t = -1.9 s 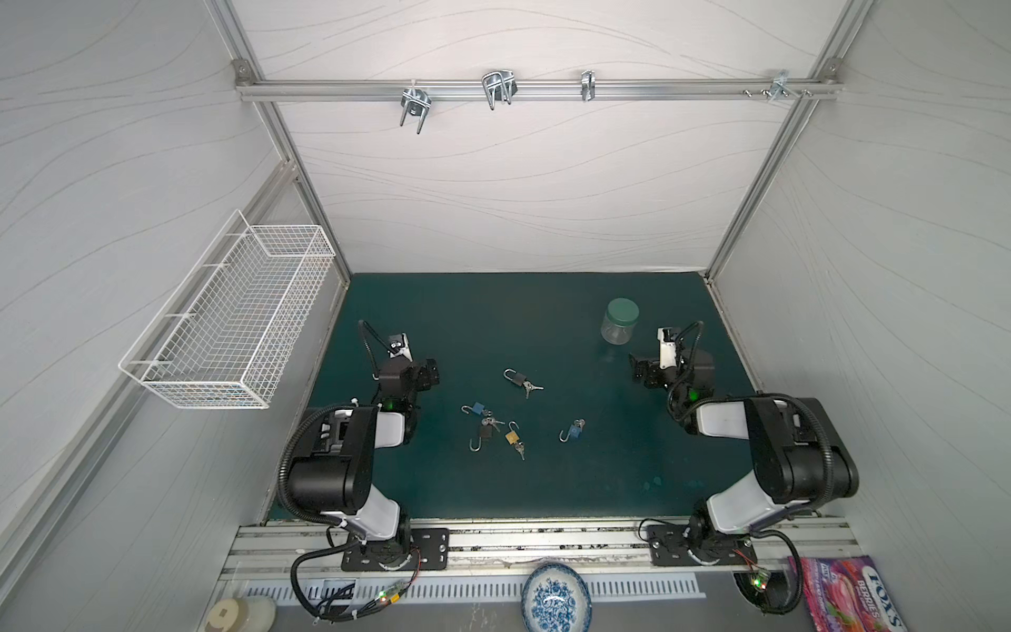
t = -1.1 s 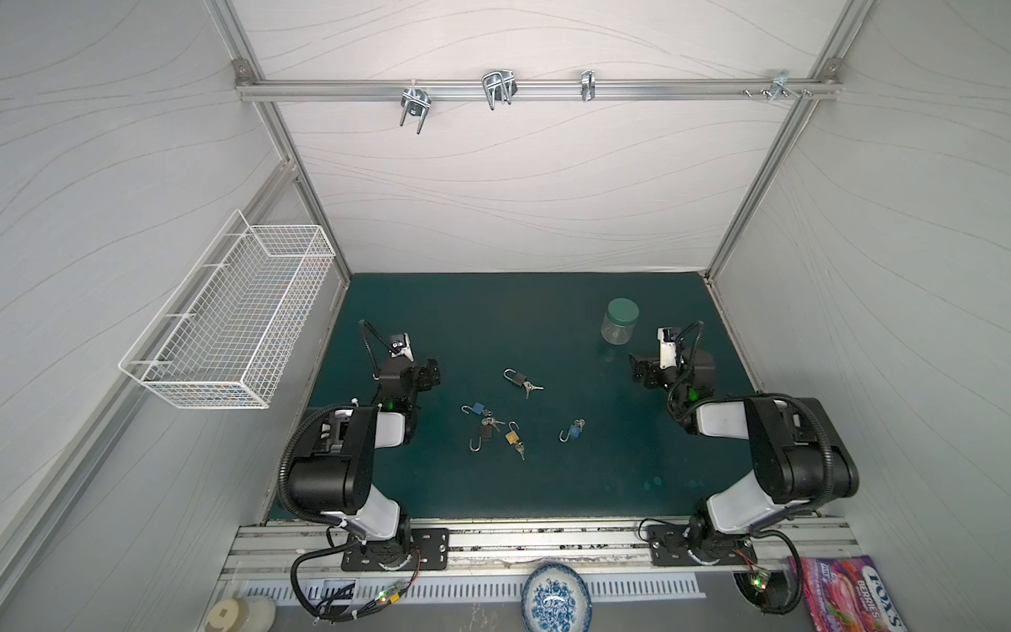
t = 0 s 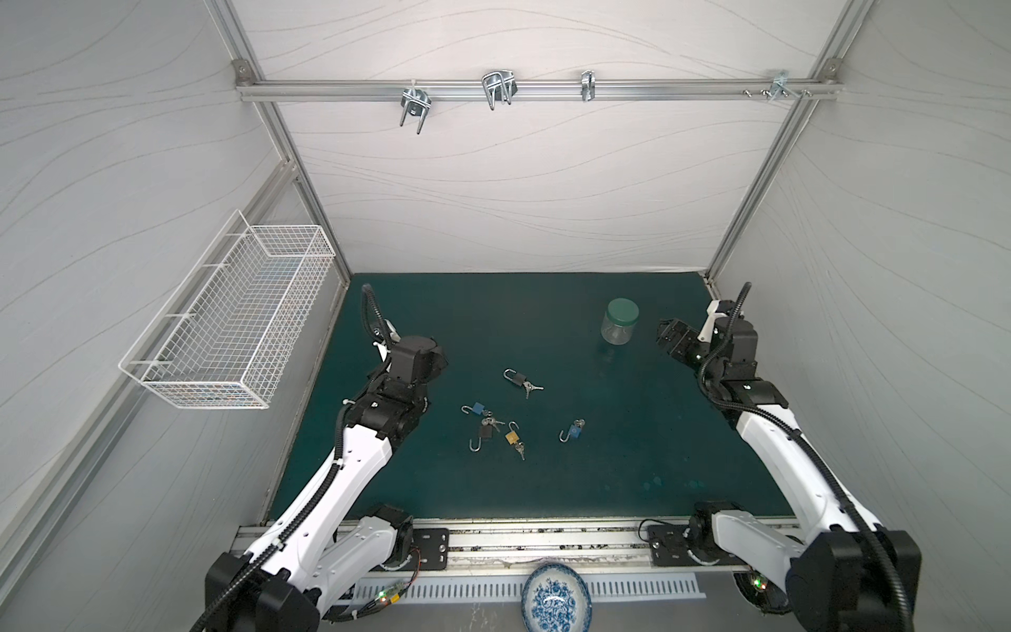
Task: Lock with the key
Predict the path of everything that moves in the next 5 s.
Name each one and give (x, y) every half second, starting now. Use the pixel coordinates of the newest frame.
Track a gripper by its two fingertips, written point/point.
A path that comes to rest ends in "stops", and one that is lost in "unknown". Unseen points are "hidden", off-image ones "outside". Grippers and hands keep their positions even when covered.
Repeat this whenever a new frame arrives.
black padlock: (515, 378) (515, 378) (515, 378) (515, 378) (515, 378) (515, 378) (515, 378) (534, 371) (553, 367) (558, 369) (565, 369)
silver keys on a ring: (532, 389) (532, 389) hidden (532, 389) (532, 389) (532, 389) (532, 389) hidden (570, 390) stops
left gripper: (433, 343)/(445, 365) (487, 397)/(491, 428) (468, 379)/(479, 403) (456, 378)/(471, 395) (455, 379)/(473, 392) (454, 380)/(474, 392) (452, 381)/(473, 393) (455, 367)/(476, 378) (491, 349)/(506, 355) (547, 351)/(552, 355) (567, 356)/(567, 361)
right gripper: (668, 322)/(659, 340) (594, 370)/(588, 381) (525, 387)/(540, 403) (511, 382)/(524, 393) (508, 381)/(520, 391) (511, 381)/(522, 388) (516, 382)/(523, 381) (534, 377)/(541, 376) (553, 373)/(555, 376) (557, 376)/(557, 382) (564, 373)/(564, 380)

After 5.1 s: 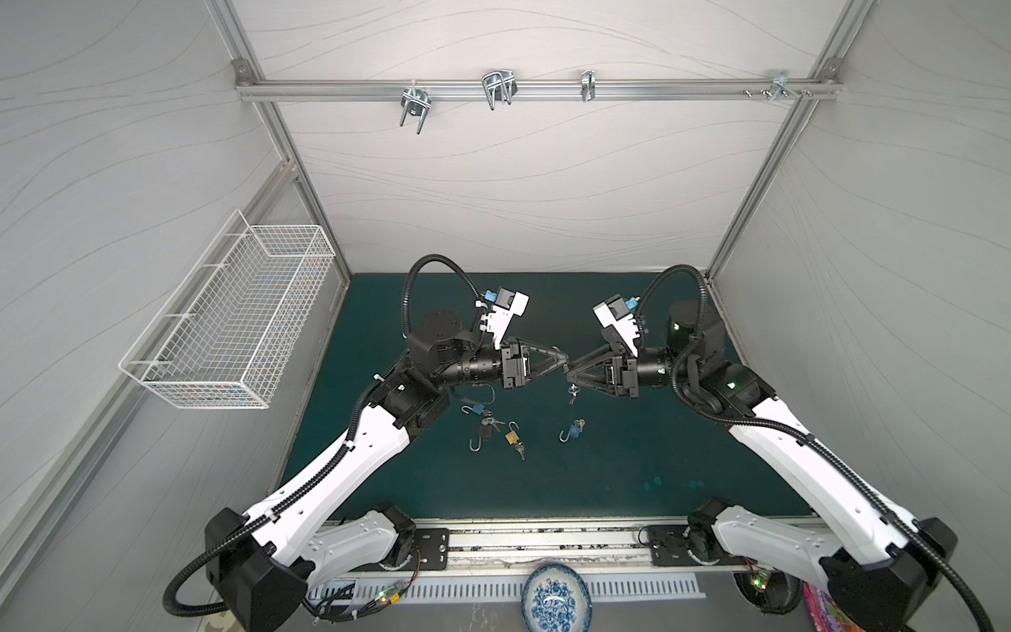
black padlock: (567, 368) (569, 368) (569, 370) (548, 344) (541, 333) (539, 332) (539, 333) (553, 335) (559, 334) stops
silver keys on a ring: (573, 392) (577, 392) (577, 395) (564, 370) (561, 355) (559, 354) hidden (583, 357) stops
left gripper: (567, 355)/(567, 360) (566, 354)/(566, 359) (564, 357)/(564, 362) (545, 332)/(547, 337) (537, 321)/(539, 325) (536, 319)/(537, 324) (534, 320)/(536, 325) (543, 322)/(544, 327) stops
right gripper: (567, 371)/(567, 378) (570, 371)/(570, 378) (570, 371)/(570, 378) (599, 322)/(584, 359) (555, 330)/(544, 361) (543, 330)/(537, 343) (541, 335)/(536, 343) (554, 338)/(550, 344) (558, 339)/(555, 345) stops

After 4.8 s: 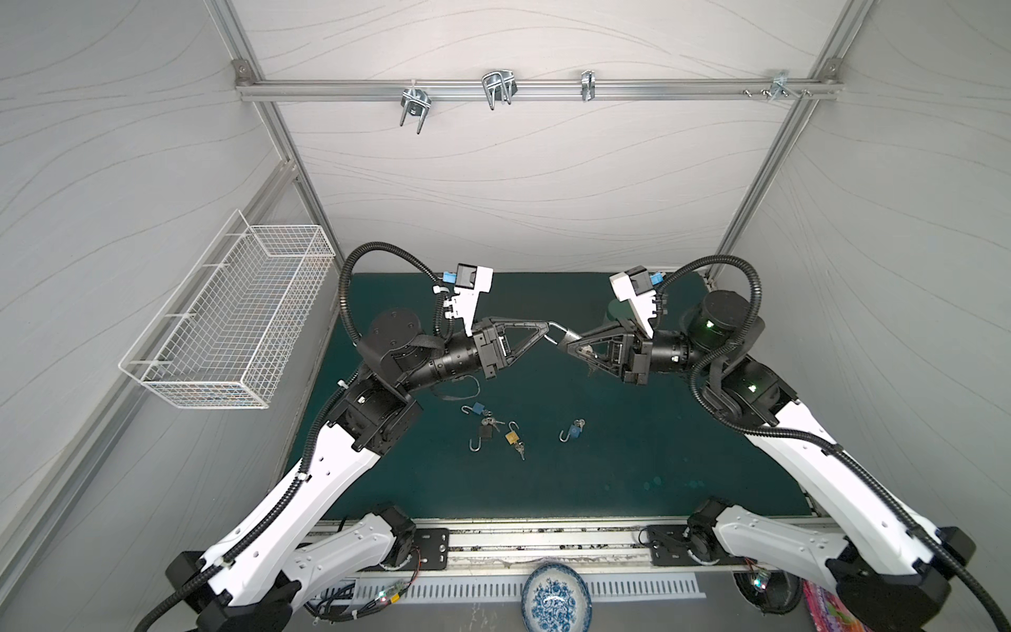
right gripper: (564, 340)/(561, 346) (565, 337)/(562, 344) (567, 335)/(564, 342) (565, 332)/(563, 338) (564, 332)/(562, 339) (569, 346)/(567, 353) (568, 349)/(566, 356) (576, 351)/(573, 368) (583, 352)/(579, 379) (580, 354)/(574, 372) (576, 356)/(569, 366)

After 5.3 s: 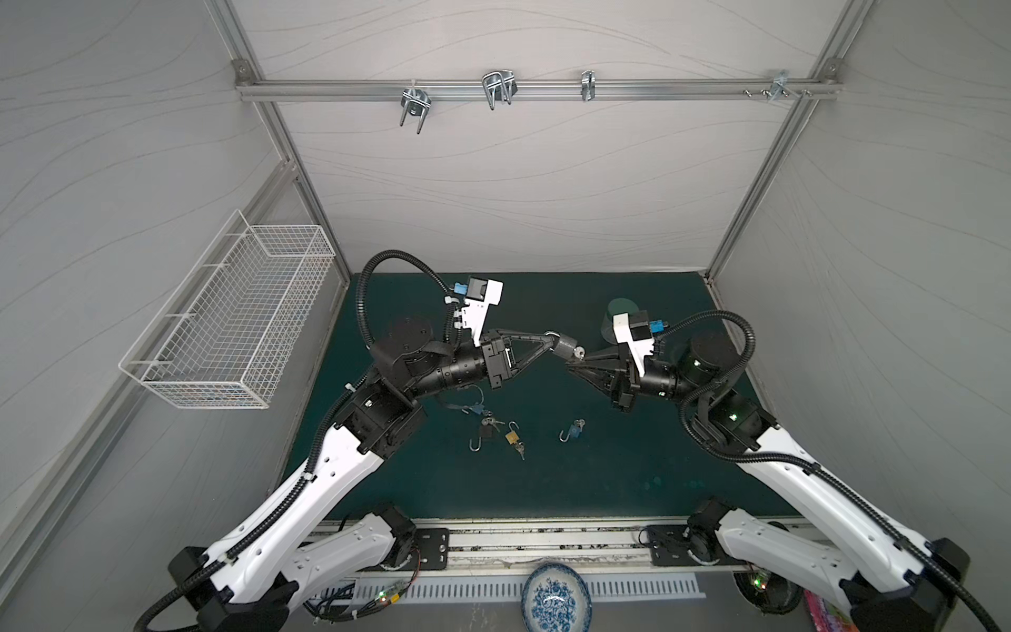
black padlock: (561, 346) (561, 346) (558, 348) (551, 347) (543, 360) (541, 387) (532, 398) (528, 397) (528, 398) (523, 392) (531, 384)
silver keys on a ring: (580, 355) (580, 357) (580, 359) (583, 364) (590, 377) (593, 394) (595, 412) (604, 421) stops
left gripper: (553, 337)/(554, 341) (553, 335)/(554, 340) (551, 338)/(553, 343) (544, 338)/(546, 343) (539, 352)/(540, 358) (541, 381)/(541, 387) (532, 392)/(532, 398) (528, 389)/(528, 396) (528, 390)/(528, 396) (522, 385)/(522, 391) (528, 378)/(528, 383)
right gripper: (575, 359)/(569, 365) (577, 360)/(572, 367) (578, 363)/(575, 368) (584, 366)/(581, 370) (589, 371)/(586, 376) (593, 385)/(592, 392) (600, 405)/(599, 411) (603, 416)/(606, 421) (602, 418)/(608, 423) (599, 397)/(601, 412) (607, 367)/(592, 386)

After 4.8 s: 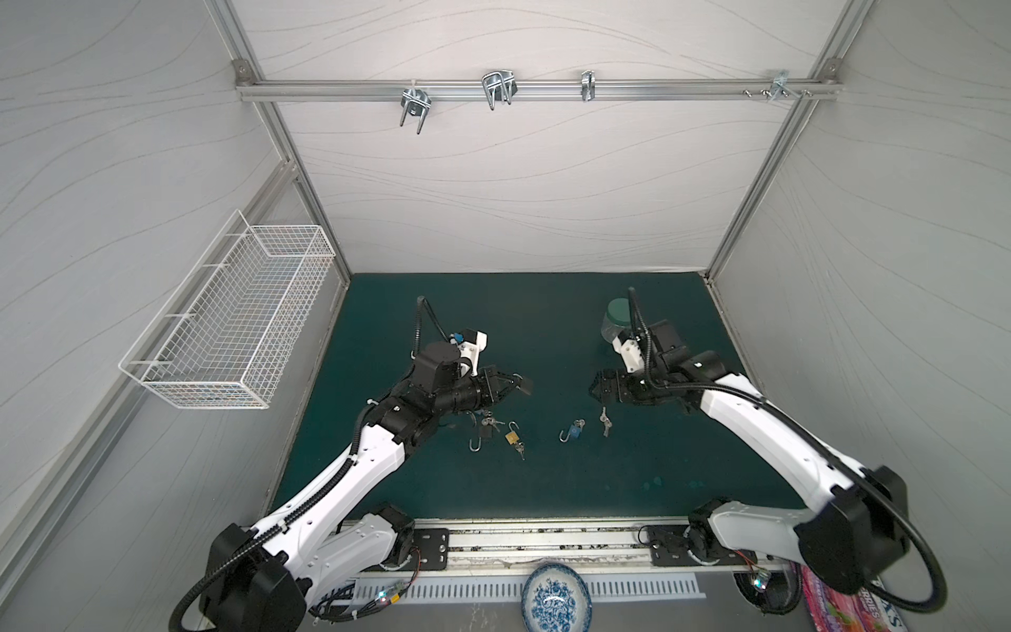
black padlock: (521, 386) (542, 383) (566, 386) (566, 386) (568, 386) (578, 381) (603, 376) (609, 375) (605, 376) (602, 378) hidden
left gripper: (520, 379)/(520, 384) (537, 376)/(537, 382) (559, 378)/(559, 384) (560, 377)/(561, 384) (558, 375)/(562, 384) (553, 370)/(560, 379) (524, 371)/(537, 383) (503, 372)/(520, 384) (497, 368)/(514, 380) (493, 373)/(509, 387) (490, 387)/(502, 406)
right gripper: (599, 376)/(591, 393) (616, 357)/(594, 377) (573, 374)/(559, 406) (563, 384)/(561, 395) (563, 384)/(563, 393) (575, 381)/(575, 388) (602, 375)/(603, 383) (608, 374)/(610, 382) (605, 373)/(608, 382) (594, 380)/(604, 391) (577, 395)/(590, 407)

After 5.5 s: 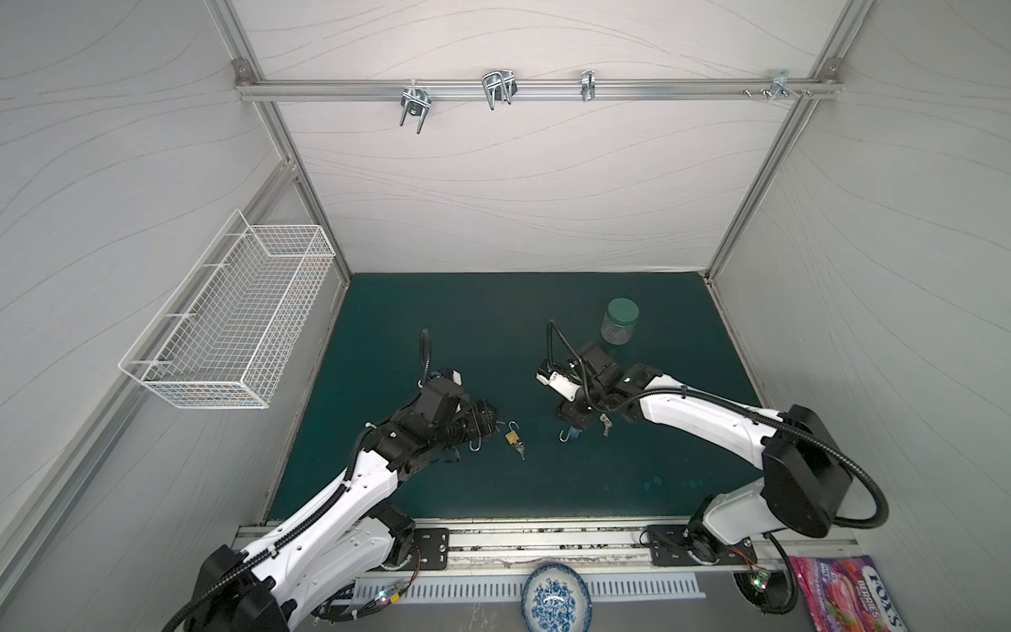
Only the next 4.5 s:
left gripper: (487, 403)/(494, 427) (466, 411)/(475, 431) (457, 414)/(464, 436) (471, 415)/(473, 438) (486, 415)/(481, 439) (501, 428)/(496, 444) (496, 400)/(506, 420) (447, 400)/(460, 412) (426, 401)/(443, 412) (423, 401)/(440, 412)
right gripper: (558, 411)/(575, 425) (534, 425)/(553, 444) (526, 419)/(543, 439) (543, 413)/(559, 435) (560, 408)/(576, 430) (570, 406)/(584, 428) (562, 428)/(581, 442) (520, 453)/(547, 457) (503, 452)/(528, 447) (495, 454)/(521, 447)

